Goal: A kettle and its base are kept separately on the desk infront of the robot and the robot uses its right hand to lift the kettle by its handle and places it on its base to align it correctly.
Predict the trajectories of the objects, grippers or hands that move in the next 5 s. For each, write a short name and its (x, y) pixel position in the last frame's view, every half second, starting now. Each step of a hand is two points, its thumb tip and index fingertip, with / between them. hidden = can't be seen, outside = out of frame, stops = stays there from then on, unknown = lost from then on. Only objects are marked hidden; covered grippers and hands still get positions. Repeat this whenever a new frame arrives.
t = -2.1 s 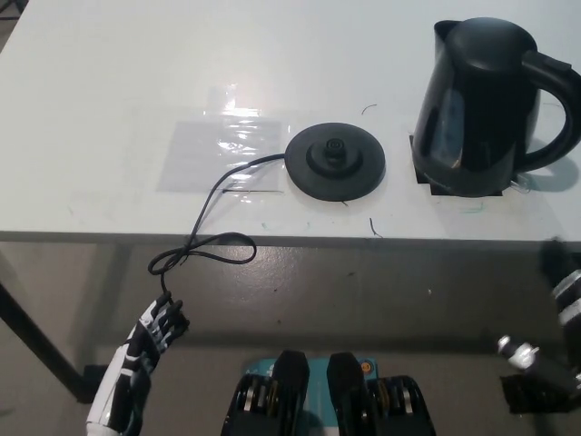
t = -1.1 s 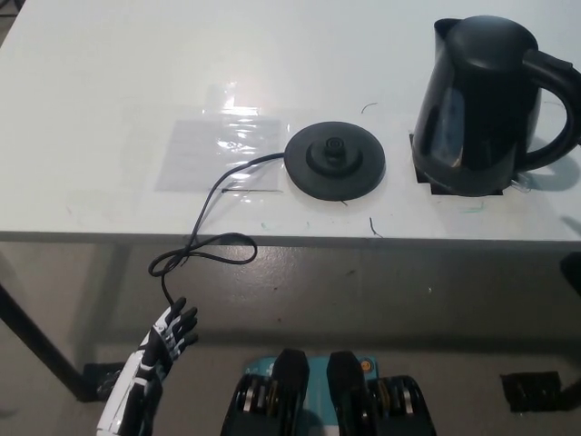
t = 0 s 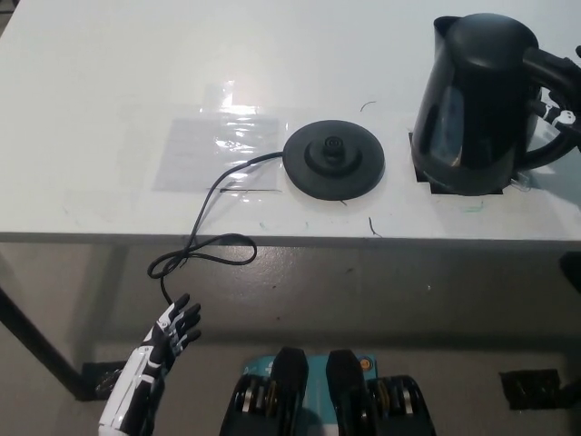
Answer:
black electric kettle: (488, 109) (488, 109) (488, 97) (488, 94) (478, 58) (471, 25) (399, 53) (346, 60) (348, 62) (348, 67) (348, 82)
left robot hand: (156, 326)/(188, 295) (154, 317)/(186, 286) (153, 311)/(185, 280) (153, 304)/(184, 273) (153, 305)/(185, 274) (153, 301)/(184, 269) stops
right robot hand: (529, 104)/(578, 49) (522, 111)/(569, 54) (531, 91)/(565, 52) (532, 80)/(564, 36) (540, 15)/(565, 0) (550, 0)/(569, 0) (449, 3)/(464, 0) (376, 10)/(391, 0) (377, 15)/(387, 0) (373, 24)/(385, 1) (376, 46)/(390, 7)

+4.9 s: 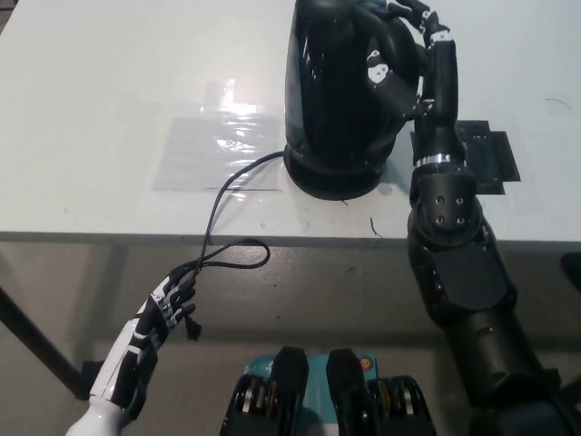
black electric kettle: (348, 80) (351, 91) (350, 93) (335, 91) (339, 91) (351, 93) (348, 97) (340, 100) (341, 100) (343, 101) (348, 102)
left robot hand: (151, 299)/(182, 268) (149, 299)/(182, 268) (149, 292)/(182, 263) (147, 290)/(180, 260) (150, 282)/(183, 253) (151, 280)/(185, 250) (152, 275)/(186, 245) (152, 273)/(185, 244) stops
right robot hand: (373, 40)/(384, 4) (388, 69)/(414, 22) (386, 72)/(415, 24) (356, 68)/(361, 20) (361, 65)/(368, 23) (379, 74)/(383, 25) (379, 85)/(409, 15) (353, 135)/(389, 34) (376, 121)/(426, 25) (433, 75)/(521, 4) (507, 140)/(573, 65)

